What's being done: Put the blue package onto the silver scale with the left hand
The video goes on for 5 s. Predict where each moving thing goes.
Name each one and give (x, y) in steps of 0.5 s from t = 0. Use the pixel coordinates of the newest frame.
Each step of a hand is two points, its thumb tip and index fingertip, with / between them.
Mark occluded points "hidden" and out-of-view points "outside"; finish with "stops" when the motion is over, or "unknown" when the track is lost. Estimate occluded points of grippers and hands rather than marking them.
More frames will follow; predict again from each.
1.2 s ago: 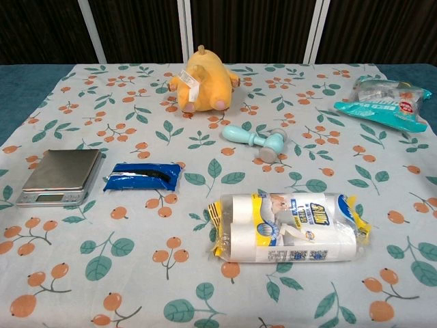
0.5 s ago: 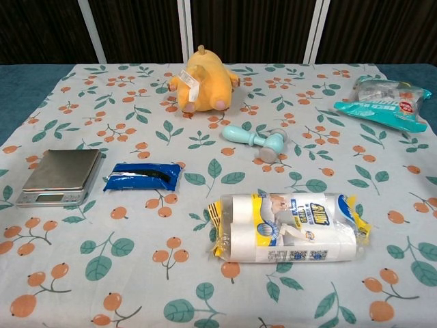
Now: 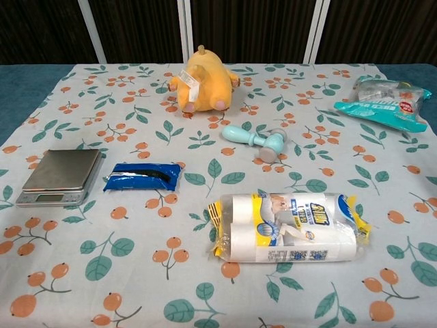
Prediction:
blue package: (143, 176) (143, 176) (143, 176) (143, 176) (143, 176) (140, 164) (114, 147) (67, 140) (51, 151) (55, 159) (56, 161)
left robot hand: outside (55, 142)/(95, 77) (108, 171)/(145, 113) (129, 193)/(164, 146) (135, 194)/(165, 160) (139, 178)/(161, 149) (116, 159)/(135, 130) (69, 152)/(89, 123) (52, 163)/(73, 136) (51, 172)/(80, 143) (43, 160)/(84, 121)

